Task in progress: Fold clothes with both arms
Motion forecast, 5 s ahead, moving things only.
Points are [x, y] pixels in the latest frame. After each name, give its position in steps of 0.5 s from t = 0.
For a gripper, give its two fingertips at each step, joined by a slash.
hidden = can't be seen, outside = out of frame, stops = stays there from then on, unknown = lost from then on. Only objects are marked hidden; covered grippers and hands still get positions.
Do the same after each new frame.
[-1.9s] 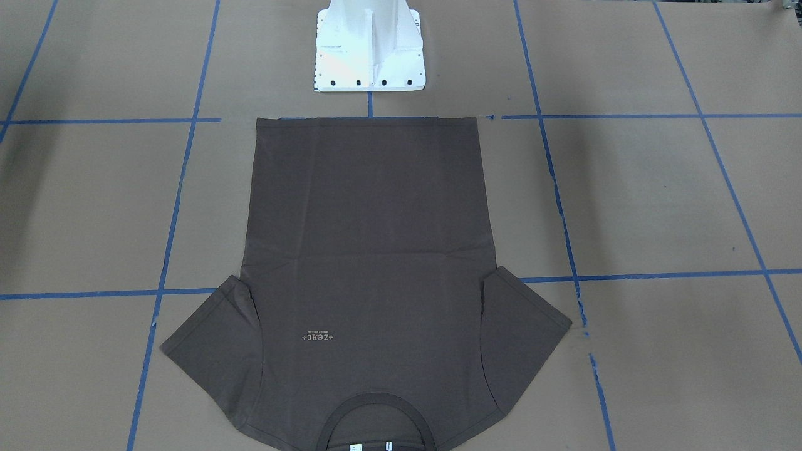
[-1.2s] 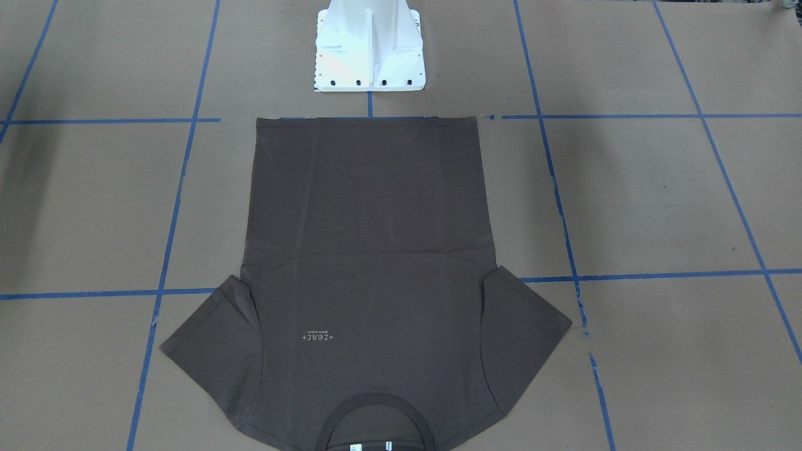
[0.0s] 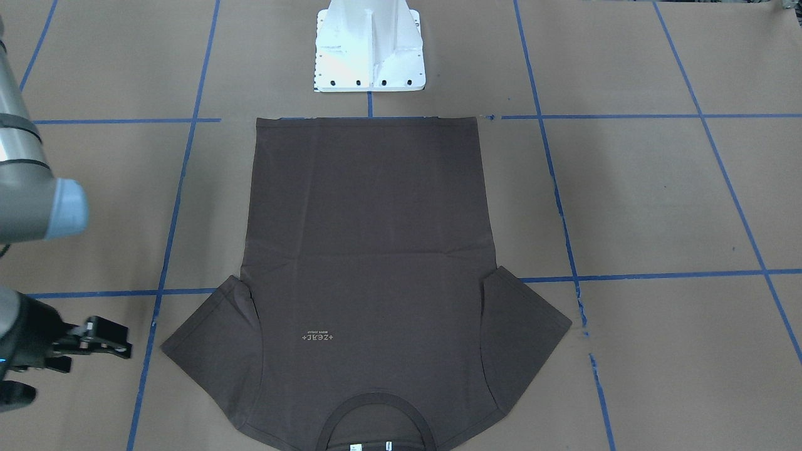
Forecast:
robot's left gripper: outside outside outside outside outside outside outside outside outside/[784, 229] [664, 290]/[614, 279] [600, 325]/[554, 326]
robot's right gripper: [122, 351]/[66, 364] [189, 360]/[138, 369] [194, 349]/[144, 355] [191, 347]/[144, 352] [174, 351]/[168, 352] [191, 356]/[190, 356] [276, 347]/[275, 347] [317, 339]/[316, 339] [333, 323]/[297, 330] [266, 259]/[214, 260] [244, 235]/[193, 236]

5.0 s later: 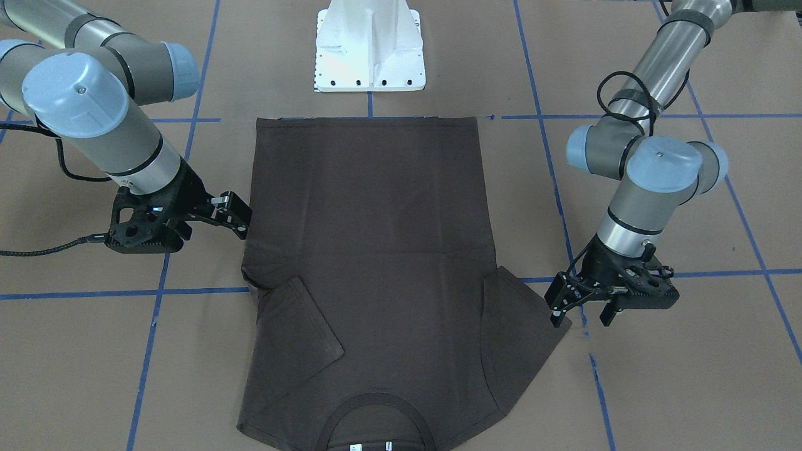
robot's left gripper: [600, 325]/[554, 325] [582, 325]/[539, 329] [584, 325]/[544, 328] [582, 327]/[549, 330] [568, 330]/[560, 331] [553, 327]/[552, 327] [497, 323]/[496, 323] [441, 345]/[440, 345] [423, 340]/[421, 341] [439, 296]/[402, 301] [481, 220]/[436, 219]
robot's right gripper: [244, 235]/[193, 236] [250, 233]/[199, 234] [253, 232]/[202, 234] [254, 232]/[203, 234] [254, 233]/[203, 234] [253, 234]/[202, 235] [251, 234]/[200, 235] [250, 234]/[199, 235] [249, 234]/[199, 235] [246, 227]/[197, 228] [254, 191]/[212, 190]

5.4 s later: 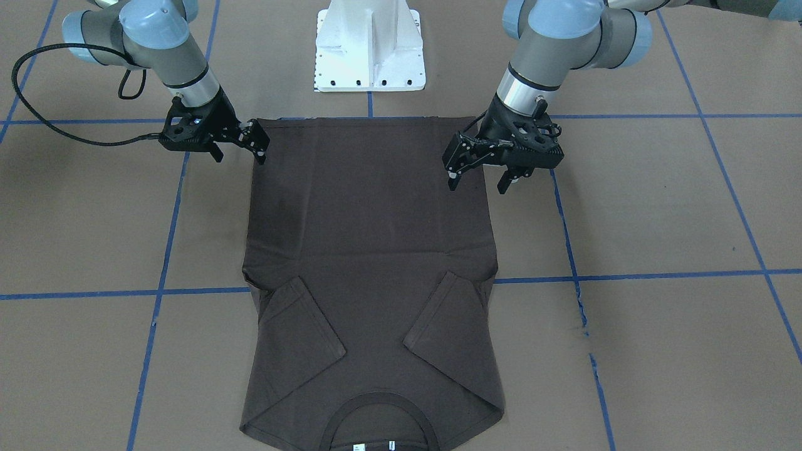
robot's left gripper: [499, 188]/[454, 183] [499, 179]/[453, 173] [500, 179]/[454, 172] [500, 178]/[454, 171] [502, 178]/[456, 172] [515, 166]/[473, 164] [484, 122]/[450, 128] [477, 109]/[446, 119] [482, 113]/[452, 124] [478, 117]/[456, 125] [467, 122]/[465, 123]
robot's right gripper: [265, 154]/[226, 151] [272, 140]/[235, 137] [281, 131]/[244, 127] [275, 130]/[251, 128] [264, 129]/[263, 129] [270, 121]/[269, 121] [268, 123]/[267, 123] [265, 125]/[264, 125] [271, 119]/[270, 119] [277, 117]/[276, 117] [277, 115]/[276, 115]

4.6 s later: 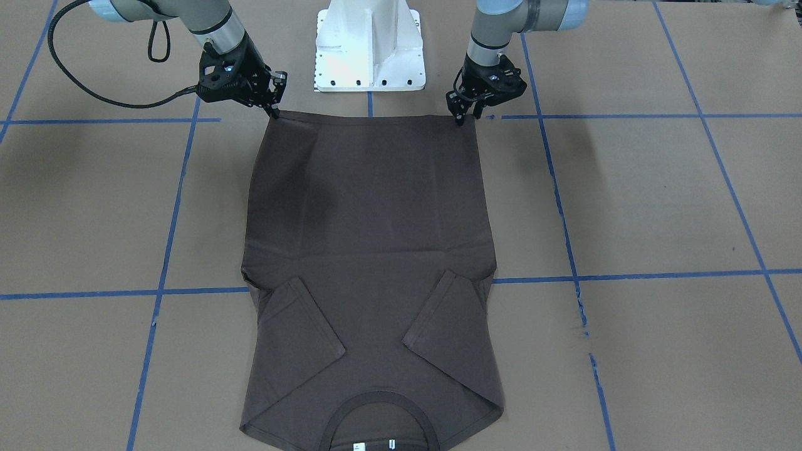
dark brown T-shirt: [371, 289] [371, 288] [370, 258] [369, 224] [367, 191] [368, 208] [368, 235] [369, 243] [369, 249] [369, 252] [369, 255]
robot's left gripper: [476, 118]/[458, 125] [466, 122]/[465, 122] [466, 103]/[466, 103] [459, 54]/[458, 54] [452, 25]/[451, 25] [454, 59]/[453, 59] [478, 125]/[476, 125] [497, 207]/[496, 207] [518, 255]/[516, 255] [505, 268]/[504, 268] [503, 278]/[502, 278]
robot's right gripper: [277, 117]/[276, 117] [277, 115]/[276, 115] [273, 105]/[272, 106] [267, 53]/[265, 54] [260, 33]/[259, 33] [275, 84]/[274, 85] [243, 160]/[242, 160] [244, 229]/[243, 229] [237, 265]/[235, 265] [243, 278]/[241, 278] [238, 291]/[237, 291]

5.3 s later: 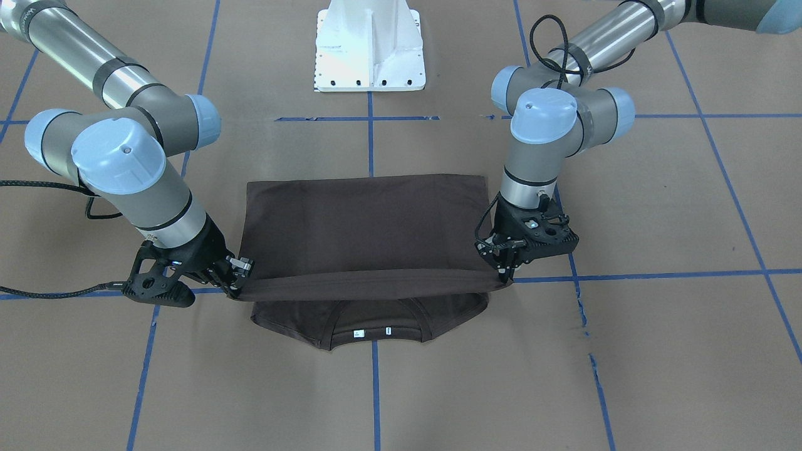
dark brown T-shirt: [368, 257] [368, 257] [369, 257] [369, 257] [370, 257] [370, 257] [369, 256] [369, 256] [355, 238] [330, 204] [305, 170]
robot's left gripper: [509, 284]/[508, 284] [509, 286]/[508, 287] [508, 286]/[502, 287] [522, 278]/[483, 285] [518, 267]/[471, 273] [513, 261]/[466, 266] [514, 261]/[466, 266] [515, 261]/[467, 266] [515, 261]/[468, 266] [513, 260]/[465, 264] [490, 224]/[445, 227]
robot's right gripper: [235, 297]/[234, 296] [238, 300]/[236, 300] [243, 300]/[241, 300] [260, 292]/[222, 290] [268, 233]/[227, 231] [272, 197]/[233, 196] [271, 191]/[240, 190] [262, 189]/[254, 189] [252, 167]/[250, 167] [244, 83]/[243, 83] [260, 64]/[238, 66]

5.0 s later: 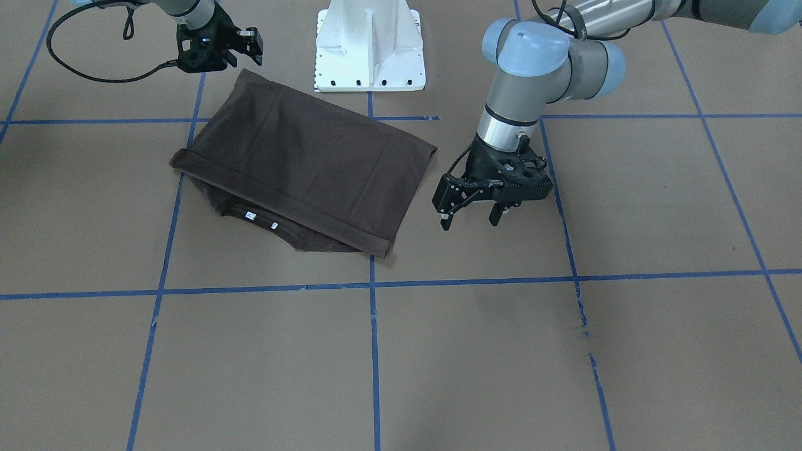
dark brown T-shirt: [305, 170] [305, 170] [305, 170] [305, 171] [308, 174] [336, 190] [357, 221] [371, 250] [376, 261] stops
robot's left gripper: [490, 225]/[446, 229] [441, 147]/[408, 158] [431, 142]/[406, 153] [430, 152]/[414, 160] [428, 163]/[427, 164] [450, 201]/[450, 201] [471, 292]/[470, 292] [445, 347]/[444, 348] [470, 364]/[455, 368] [502, 306]/[453, 316] [506, 201]/[456, 204]
robot's right gripper: [260, 64]/[238, 66] [248, 104]/[211, 106] [236, 118]/[198, 119] [232, 123]/[194, 123] [231, 124]/[194, 124] [231, 125]/[193, 125] [231, 127]/[194, 126] [231, 125]/[194, 125] [234, 131]/[197, 130] [265, 151]/[224, 149] [324, 150]/[281, 149]

